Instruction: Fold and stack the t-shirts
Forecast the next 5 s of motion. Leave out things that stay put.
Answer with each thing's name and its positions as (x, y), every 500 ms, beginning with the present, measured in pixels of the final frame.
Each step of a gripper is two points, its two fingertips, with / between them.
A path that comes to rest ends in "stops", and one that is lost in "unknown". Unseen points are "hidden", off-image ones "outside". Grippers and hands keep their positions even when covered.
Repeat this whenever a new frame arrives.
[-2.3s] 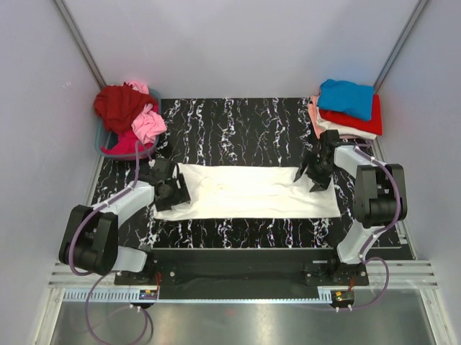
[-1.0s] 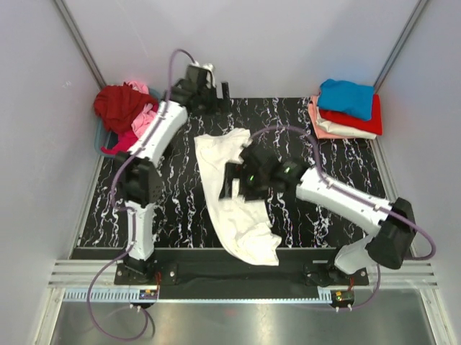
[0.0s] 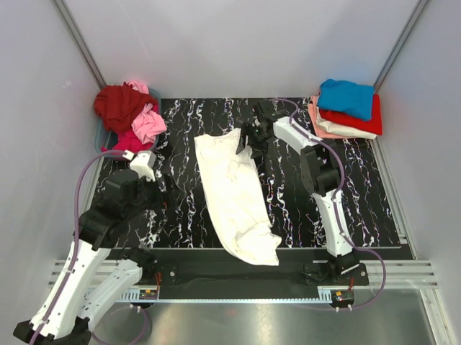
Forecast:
white t-shirt with black print: (234, 196) (243, 189) (254, 182) stops
robot's left gripper: (161, 192)/(185, 193) (161, 190)/(185, 192) (161, 189)/(184, 191) (162, 190)/(185, 192) (175, 200)/(197, 198) (209, 233)/(231, 234) (216, 236)/(238, 235) (220, 237)/(239, 236) (227, 244)/(241, 243) (235, 243)/(235, 243) (232, 242)/(232, 242)
robot's right gripper: (237, 153)/(252, 157) (240, 154)/(240, 154) (266, 131)/(266, 131) (254, 118)/(270, 128) (281, 152)/(301, 163) (281, 222)/(296, 230) (279, 243)/(289, 247) (283, 246)/(283, 246) (286, 244)/(286, 244) (286, 244)/(286, 244) (285, 239)/(285, 239)

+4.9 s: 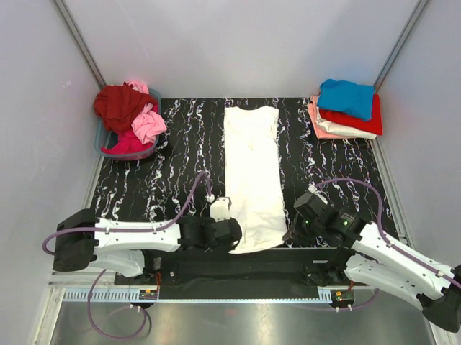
white t-shirt with black print: (254, 180) (252, 171) (253, 158) stops
robot's left gripper: (232, 243)/(232, 243) (227, 222)/(227, 222) (230, 179)/(231, 179) (228, 173)/(228, 173) (228, 175)/(230, 175) (223, 167)/(234, 166) (206, 146)/(226, 145) (232, 180)/(242, 182) (232, 162)/(242, 163) (217, 158)/(237, 159) (216, 206)/(234, 206)
robot's right gripper: (285, 239)/(285, 239) (281, 221)/(281, 221) (282, 179)/(282, 179) (279, 168)/(279, 168) (277, 172)/(277, 172) (272, 160)/(287, 165) (284, 144)/(302, 151) (279, 178)/(281, 179) (280, 192)/(281, 193) (274, 175)/(292, 181) (282, 195)/(298, 201)

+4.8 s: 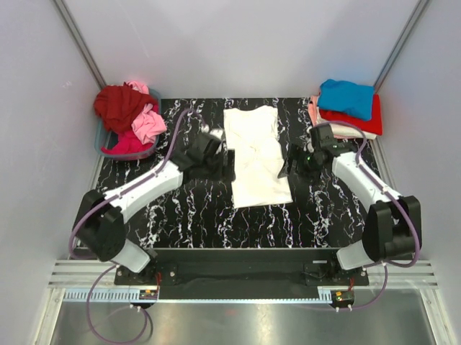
white t-shirt with black print: (256, 157) (256, 157) (256, 157) (256, 158) (255, 160) (254, 181) (254, 192) (255, 183) (258, 177) (255, 168) (253, 165)
robot's left gripper: (215, 176)/(235, 177) (221, 207)/(239, 205) (228, 209)/(242, 206) (238, 206)/(246, 204) (240, 208)/(240, 208) (239, 234)/(239, 234) (237, 245)/(237, 245) (232, 203)/(232, 203) (231, 187)/(231, 187) (216, 146)/(226, 141) (204, 163)/(223, 154)
robot's right gripper: (279, 177)/(298, 183) (283, 199)/(294, 203) (287, 199)/(289, 200) (287, 199)/(288, 200) (287, 203)/(288, 203) (286, 221)/(287, 222) (291, 227)/(292, 228) (290, 190)/(291, 191) (289, 174)/(291, 174) (258, 116)/(275, 124) (268, 132)/(286, 142)

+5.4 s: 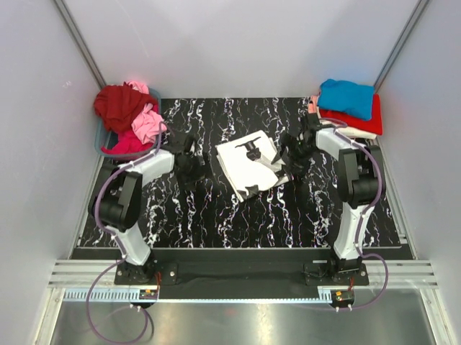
white t-shirt with black print: (253, 165) (249, 170) (245, 178) (245, 179) (249, 174) (274, 153) (313, 120) (319, 89) (326, 74) (338, 76) (347, 88)
robot's left gripper: (197, 190)/(216, 181) (190, 198)/(210, 189) (183, 204)/(204, 197) (169, 197)/(191, 192) (157, 198)/(182, 195) (150, 188)/(175, 186) (146, 187)/(172, 185) stops
robot's right gripper: (273, 164)/(290, 174) (254, 191)/(275, 197) (269, 177)/(289, 186) (268, 170)/(281, 180) (271, 173)/(271, 173) (294, 129)/(294, 129) (321, 102)/(321, 102) (329, 73)/(329, 73) (339, 52)/(339, 52) (349, 54)/(349, 54) (370, 82)/(379, 94)

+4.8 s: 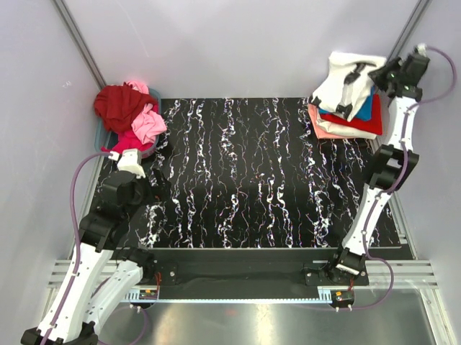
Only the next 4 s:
white t-shirt with black print: (347, 84) (347, 92) stops
robot's right gripper: (370, 72)/(374, 76) (368, 81)/(377, 96) (366, 108)/(374, 125) (349, 99)/(357, 116) (350, 107)/(351, 110) (347, 113)/(347, 114) (351, 98)/(363, 118) (268, 146)/(287, 153) (244, 204)/(261, 204)

